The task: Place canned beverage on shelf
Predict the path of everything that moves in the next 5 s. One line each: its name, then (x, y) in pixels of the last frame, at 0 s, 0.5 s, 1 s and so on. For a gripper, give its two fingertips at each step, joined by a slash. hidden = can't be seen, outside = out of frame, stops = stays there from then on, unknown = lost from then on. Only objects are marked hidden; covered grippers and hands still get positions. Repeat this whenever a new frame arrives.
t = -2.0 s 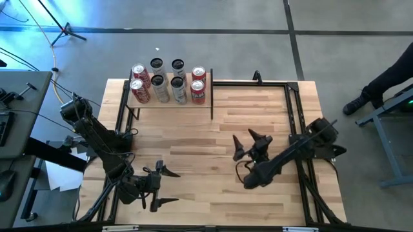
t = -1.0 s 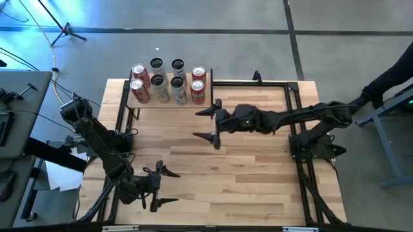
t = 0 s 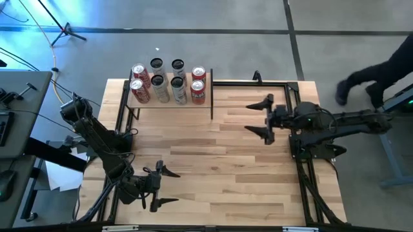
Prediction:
robot's left gripper: (181, 178)/(179, 199) (181, 178)/(179, 199) (181, 178)/(179, 199) (181, 178)/(179, 199) (181, 178)/(179, 199) (181, 178)/(179, 199) (181, 184)/(178, 204) (196, 162)/(191, 180) (189, 144)/(186, 162) (174, 131)/(172, 149) (166, 119)/(167, 136)
robot's right gripper: (245, 126)/(245, 107) (256, 123)/(258, 111) (259, 118)/(264, 107) (265, 105)/(273, 96) stops

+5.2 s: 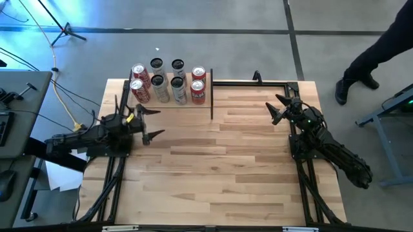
robot's left gripper: (162, 113)/(165, 130) (158, 105)/(164, 120) (154, 98)/(162, 113) (153, 98)/(161, 111) (157, 102)/(164, 117) stops

